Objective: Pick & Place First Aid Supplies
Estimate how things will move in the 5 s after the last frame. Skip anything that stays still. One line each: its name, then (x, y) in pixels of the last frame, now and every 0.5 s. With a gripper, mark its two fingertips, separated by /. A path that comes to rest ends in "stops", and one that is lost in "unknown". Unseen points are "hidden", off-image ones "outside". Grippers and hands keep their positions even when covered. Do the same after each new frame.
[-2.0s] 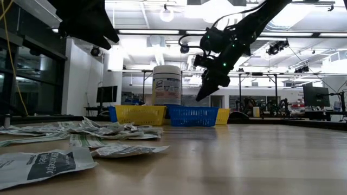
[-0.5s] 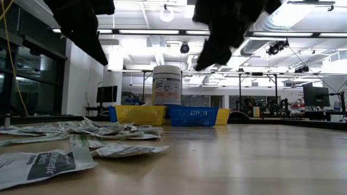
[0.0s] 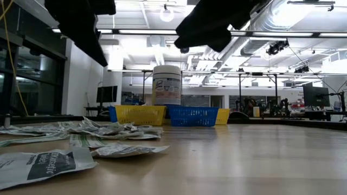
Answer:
white printed wipe packet: (130, 151) (130, 151) (143, 150) (156, 150) (160, 150) (166, 143) (177, 126) (189, 109) (197, 100) (200, 101) (201, 102)
robot's left gripper: (106, 64)/(104, 61) (103, 66)/(102, 61) (101, 73)/(99, 68) (101, 73)/(100, 68) (102, 73)/(100, 68) (103, 72)/(102, 68) (106, 71)/(105, 66) (112, 67)/(113, 66) (117, 62)/(119, 63) stops
robot's right gripper: (179, 35)/(177, 45) (170, 46)/(160, 68) (107, 136)/(110, 131) (172, 193)/(163, 175) (183, 193)/(179, 187) (179, 164)/(179, 164) (199, 99)/(199, 99) (191, 96)/(191, 96) (194, 100)/(194, 100) (198, 101)/(198, 101) (198, 102)/(198, 102)

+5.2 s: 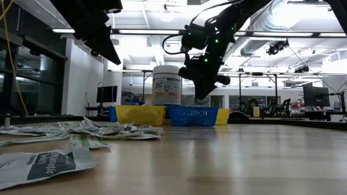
small white wipe packet: (140, 128) (140, 128) (140, 128) (140, 128) (140, 128) (140, 128) (140, 128) (140, 128) (140, 128) (143, 126) (146, 125)
robot's left gripper: (117, 61)/(120, 63) (117, 62)/(119, 63) (117, 62)/(119, 63) (117, 62)/(119, 63) (108, 67)/(109, 67) (106, 67)/(107, 67) (98, 70)/(101, 70) (83, 74)/(85, 76) stops
robot's right gripper: (199, 102)/(199, 102) (199, 102)/(199, 102) (199, 107)/(199, 107) (198, 111)/(201, 111) (193, 100)/(202, 102) (184, 67)/(189, 74) (159, 68)/(162, 73) (143, 103)/(147, 105) (144, 124)/(147, 124) (151, 130)/(153, 129) (163, 138)/(165, 137)

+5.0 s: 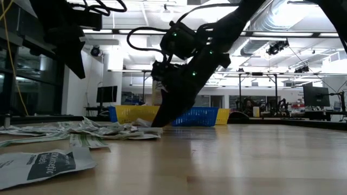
small white wipe packet: (146, 125) (155, 124) (162, 121) (175, 112) (183, 104) (187, 101) (194, 102) hidden hidden hidden hidden
robot's left gripper: (82, 74)/(84, 76) (84, 74)/(86, 76) (85, 74)/(87, 75) (85, 74)/(88, 75) (87, 74)/(90, 74) (90, 73)/(93, 73) (91, 73)/(94, 73) (91, 73)/(94, 73) (90, 74)/(93, 73) (88, 75)/(90, 74) (86, 77)/(88, 73)
robot's right gripper: (163, 138)/(165, 137) (175, 144)/(177, 143) (181, 145)/(181, 145) (183, 123)/(183, 123) (186, 112)/(186, 112) (186, 100)/(186, 100) (193, 103)/(193, 103) (203, 107)/(203, 107) (200, 105)/(204, 107) (187, 81)/(190, 85) (178, 66)/(178, 71)

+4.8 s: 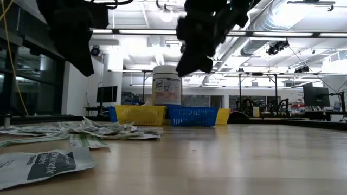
small white wipe packet: hidden hidden hidden hidden hidden hidden (2, 105) (130, 37) (174, 20) (184, 18) (184, 20)
robot's left gripper: (89, 75)/(92, 73) (47, 77)/(47, 68) outside outside outside outside outside (121, 46)/(121, 46) (176, 23)/(176, 23) (177, 24)/(177, 24) (177, 26)/(177, 26)
robot's right gripper: (179, 71)/(180, 76) (192, 74)/(193, 78) (231, 83)/(231, 87) (246, 63)/(244, 69) (245, 63)/(244, 68) (245, 63)/(244, 68) (245, 62)/(243, 67) (208, 12)/(208, 23) outside/(198, 8) (192, 1)/(195, 17) (189, 12)/(190, 18)

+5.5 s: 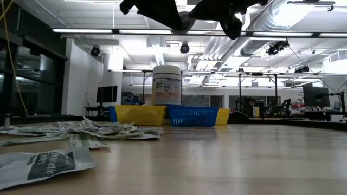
small white wipe packet: (184, 23) (189, 53) (194, 85) (187, 99) hidden hidden hidden hidden hidden hidden hidden
flat white bandage packet: (97, 125) (97, 125) (97, 125) (97, 125) (97, 125) (97, 125) (97, 125) (97, 125) (97, 125) (97, 125) (100, 116)
robot's left gripper: (176, 28)/(179, 26) (138, 21)/(143, 21) (106, 41)/(111, 41) (92, 52)/(94, 46) (86, 59)/(86, 52) (87, 61)/(87, 56) (92, 93)/(94, 91) (102, 108)/(106, 105) (98, 121)/(98, 120) (92, 136)/(92, 137) (90, 137)/(90, 137)
robot's right gripper: (189, 16)/(189, 16) (193, 46)/(193, 46) (196, 79)/(196, 79) (191, 93)/(191, 93) (193, 95)/(195, 96) (193, 90)/(198, 93) (196, 70)/(200, 74) (197, 59)/(201, 63) (201, 64)/(204, 68) (204, 67)/(207, 71) (207, 70)/(209, 74)

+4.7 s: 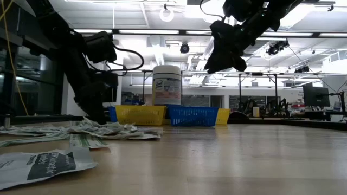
flat white bandage packet: (97, 125) (102, 109) (107, 93) (118, 85) (134, 98) (140, 106) (145, 105) stops
robot's left gripper: (91, 137)/(91, 137) (88, 129)/(88, 129) (104, 100)/(104, 100) (133, 79)/(133, 79) (144, 94)/(144, 94) (147, 102)/(148, 102) (148, 101)/(151, 101) (149, 100)/(152, 99) (147, 92)/(152, 91) (125, 88)/(124, 83) (133, 92)/(140, 90)
robot's right gripper: (205, 69)/(208, 72) (211, 66)/(213, 70) (215, 58)/(217, 62) (215, 58)/(218, 62) (216, 59)/(218, 63) (216, 59)/(218, 63) (221, 62)/(222, 67) (237, 64)/(237, 69) stops

